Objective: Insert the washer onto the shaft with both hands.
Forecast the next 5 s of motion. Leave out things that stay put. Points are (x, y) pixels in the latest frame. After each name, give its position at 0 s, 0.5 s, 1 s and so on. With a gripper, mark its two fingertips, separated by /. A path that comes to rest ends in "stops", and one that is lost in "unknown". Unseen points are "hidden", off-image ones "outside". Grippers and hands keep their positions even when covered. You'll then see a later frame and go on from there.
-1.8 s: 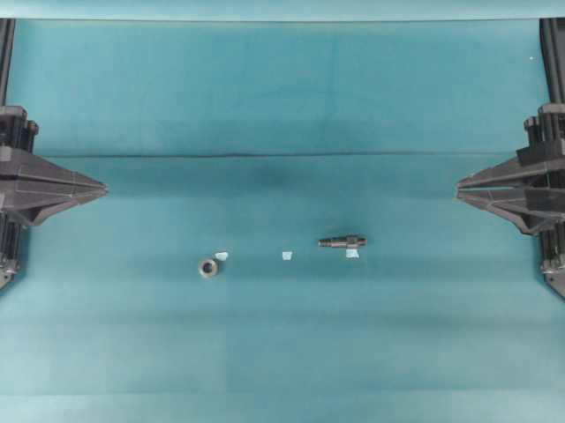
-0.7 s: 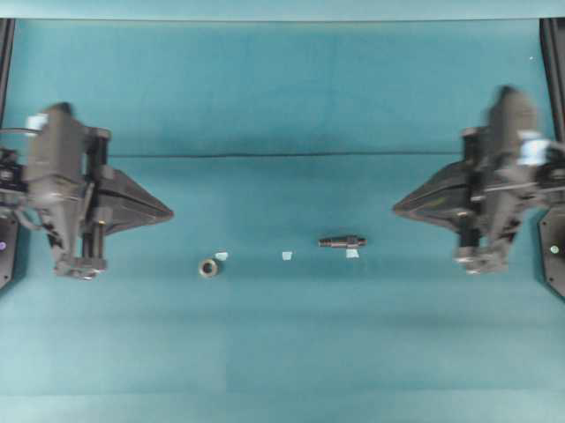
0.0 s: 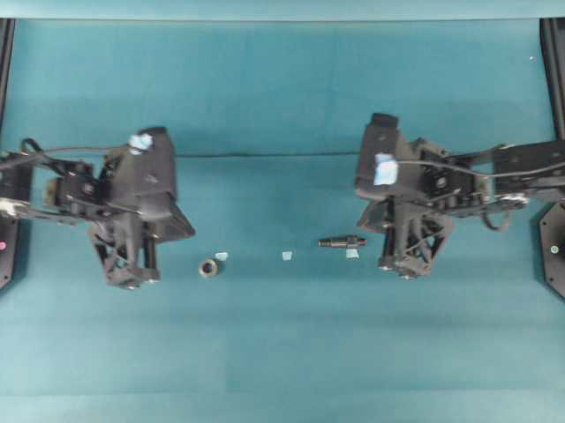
robot's left gripper: (194, 229)/(194, 231) (212, 255)/(211, 256) (207, 258)/(207, 260) (213, 252)/(211, 266) (211, 236)/(206, 290) (214, 243)/(210, 293) stops
robot's right gripper: (363, 224)/(363, 224) (357, 234)/(357, 234) (353, 234)/(353, 234) (346, 251)/(346, 220) (348, 263)/(348, 208) (347, 266)/(346, 213) (349, 267)/(349, 215) (351, 267)/(350, 215) (353, 267)/(352, 216) stops

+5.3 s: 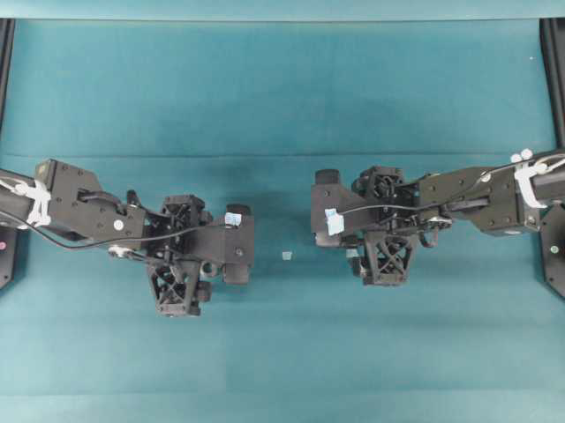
metal washer: (207, 268) (207, 268) (207, 268) (207, 267) (207, 267) hidden (213, 262) (231, 259) (243, 259) (260, 262) (275, 264)
dark threaded shaft: (343, 241) (343, 241) (342, 241) (342, 240) (341, 240) (338, 242) (329, 248) (334, 262) (335, 268) (330, 274) (322, 275)
robot's left gripper: (215, 247)/(213, 293) (215, 249)/(213, 292) (209, 261)/(208, 281) (211, 262)/(209, 282) (211, 262)/(209, 282) (211, 257)/(209, 278) (219, 254)/(217, 275) (235, 247)/(233, 270) (244, 247)/(242, 270) (262, 249)/(261, 272) (279, 252)/(278, 274)
robot's right gripper: (355, 266)/(354, 215) (355, 259)/(354, 222) (353, 245)/(353, 237) (352, 240)/(352, 236) (352, 241)/(352, 236) (350, 246)/(350, 241) (334, 251)/(335, 246) (343, 265)/(343, 260) (345, 273)/(345, 268) (340, 279)/(340, 274) (333, 279)/(333, 274)

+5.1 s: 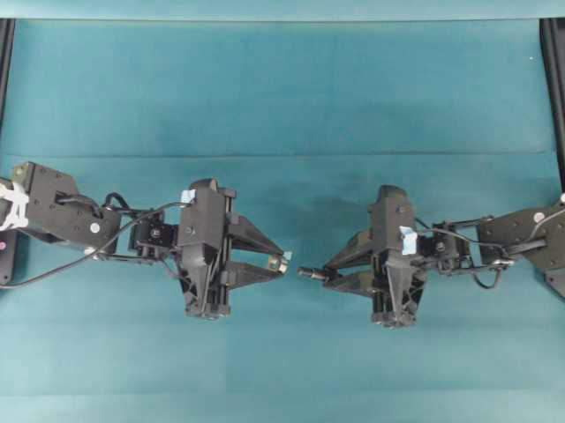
metal washer: (278, 264) (283, 267) (287, 268) (291, 269) (296, 270) (301, 272) stops
dark threaded shaft: (320, 275) (313, 275) (309, 274) (307, 273) stops
robot's left gripper: (280, 252)/(279, 274) (285, 255)/(284, 277) (292, 257)/(292, 279) (293, 258)/(293, 280) (298, 259)/(298, 281) (304, 260)/(303, 281) (308, 261)/(308, 283) (309, 262)/(309, 283) (310, 245)/(309, 299) (306, 245)/(304, 297) (271, 240)/(268, 293)
robot's right gripper: (330, 279)/(330, 274) (322, 279)/(322, 274) (321, 279)/(321, 274) (318, 276)/(318, 271) (318, 276)/(318, 271) (315, 276)/(315, 271) stops

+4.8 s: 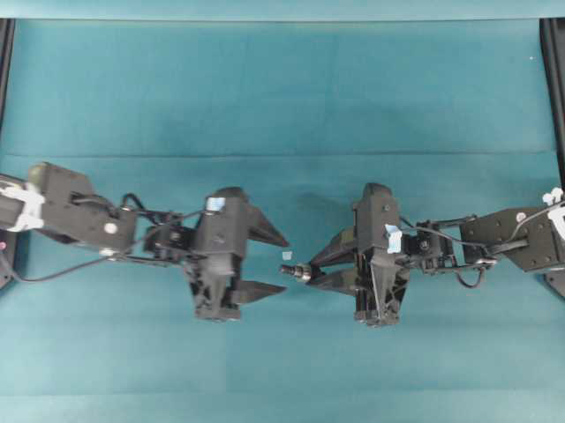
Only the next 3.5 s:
robot's left gripper: (288, 242)/(285, 295) (247, 235)/(243, 289) (224, 233)/(219, 287) (222, 232)/(217, 286) (217, 229)/(213, 283) stops

